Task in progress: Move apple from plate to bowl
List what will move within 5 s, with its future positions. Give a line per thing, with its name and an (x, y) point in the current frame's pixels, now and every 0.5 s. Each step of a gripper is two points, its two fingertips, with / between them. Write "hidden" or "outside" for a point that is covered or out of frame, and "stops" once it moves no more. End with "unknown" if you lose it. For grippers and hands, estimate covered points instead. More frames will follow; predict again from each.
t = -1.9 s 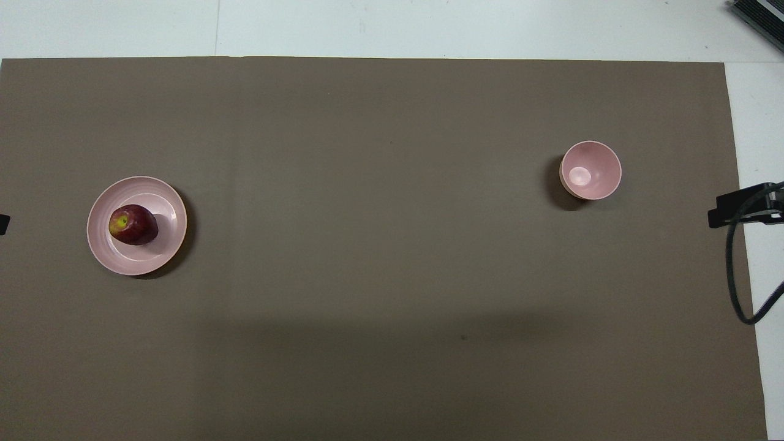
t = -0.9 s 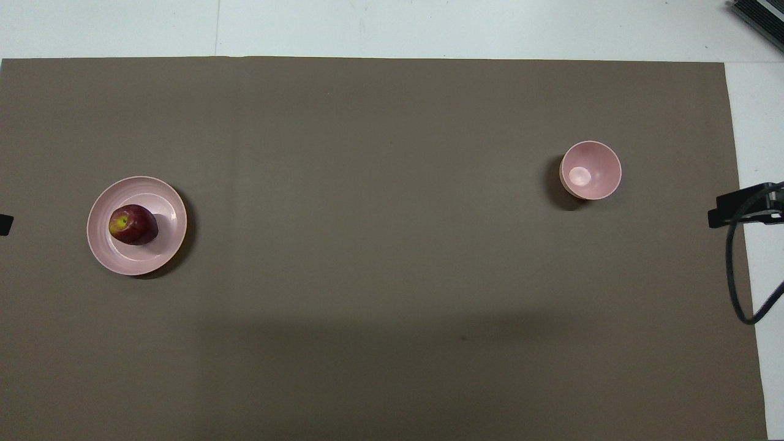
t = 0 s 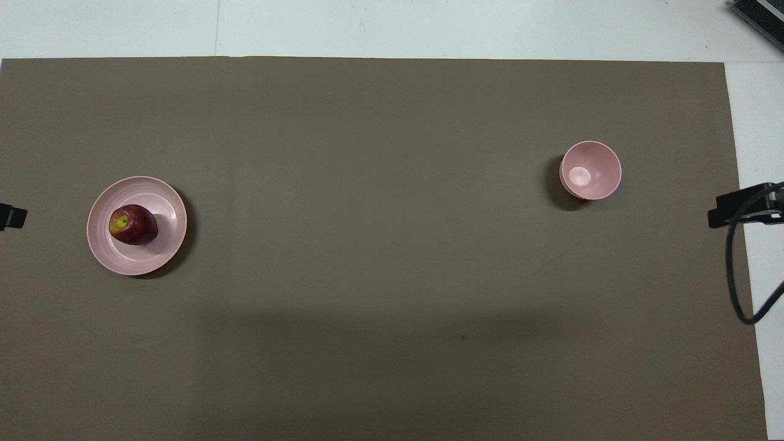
dark red apple: (132, 224) (132, 224) (132, 224) (132, 224) (132, 224) (132, 224) (129, 221) (198, 225) (301, 241) (382, 215) (403, 207)
robot's left gripper: (15, 217)/outside (75, 214)/(13, 200) (113, 230)/(61, 219) (134, 230)/(87, 220) (145, 224)/(99, 215) (146, 225)/(110, 220) (139, 221)/(101, 215) (201, 220)/(165, 220) (337, 232)/(302, 241) (396, 195)/(365, 213) (413, 187)/(383, 207)
robot's right gripper: outside/(717, 218) outside/(717, 218) outside/(717, 218) outside/(718, 218) outside/(725, 216) outside/(729, 215) (737, 242)/(676, 219) (606, 249)/(568, 203) (505, 231)/(490, 173) (458, 234)/(451, 176) (449, 243)/(440, 184)

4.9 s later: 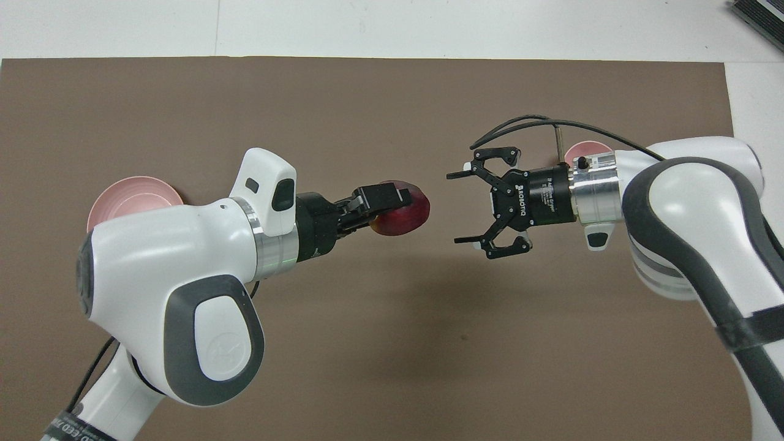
dark red apple: (399, 208) (413, 204) (433, 222) (439, 225) (439, 224) (449, 222) (471, 217) (519, 208) (570, 194) (604, 177) (596, 171)
robot's left gripper: (413, 192)/(382, 211) (427, 194)/(396, 213) (447, 213)/(415, 230) (447, 211)/(415, 229) (447, 210)/(415, 228) (453, 210)/(411, 230) (423, 228)/(379, 242) (296, 243)/(245, 244) (187, 197)/(128, 191) (147, 189)/(82, 183) (145, 189)/(81, 184)
robot's right gripper: (451, 241)/(442, 183) (444, 246)/(436, 188) (439, 252)/(429, 192) (437, 250)/(427, 195) (435, 247)/(427, 198) (436, 246)/(428, 197) (473, 240)/(462, 194) (558, 220)/(540, 181) (615, 193)/(591, 162) (615, 189)/(591, 164) (623, 174)/(593, 143)

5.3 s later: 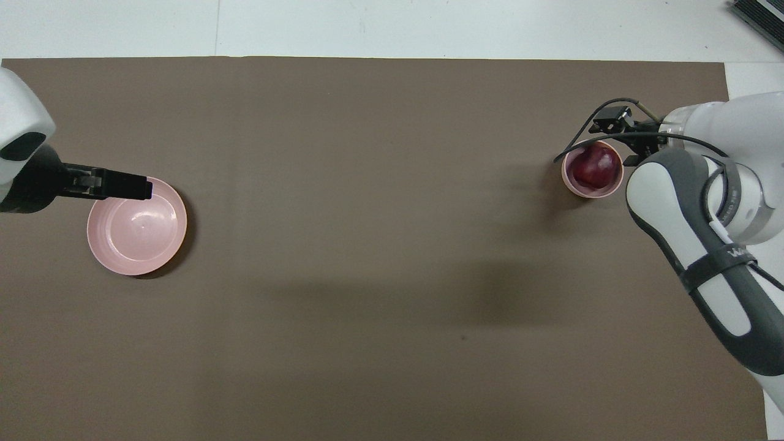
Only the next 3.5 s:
robot's left gripper: (145, 189)/(81, 184) (145, 189)/(81, 184) (139, 188)/(74, 184) (117, 181)/(44, 174) (84, 185)/(9, 171) (44, 200)/outside (48, 211)/outside (53, 224)/outside
robot's right gripper: (626, 159)/(594, 129) (684, 147)/(632, 137) (727, 169)/(662, 169) (755, 202)/(686, 200) (756, 210)/(688, 208) stops

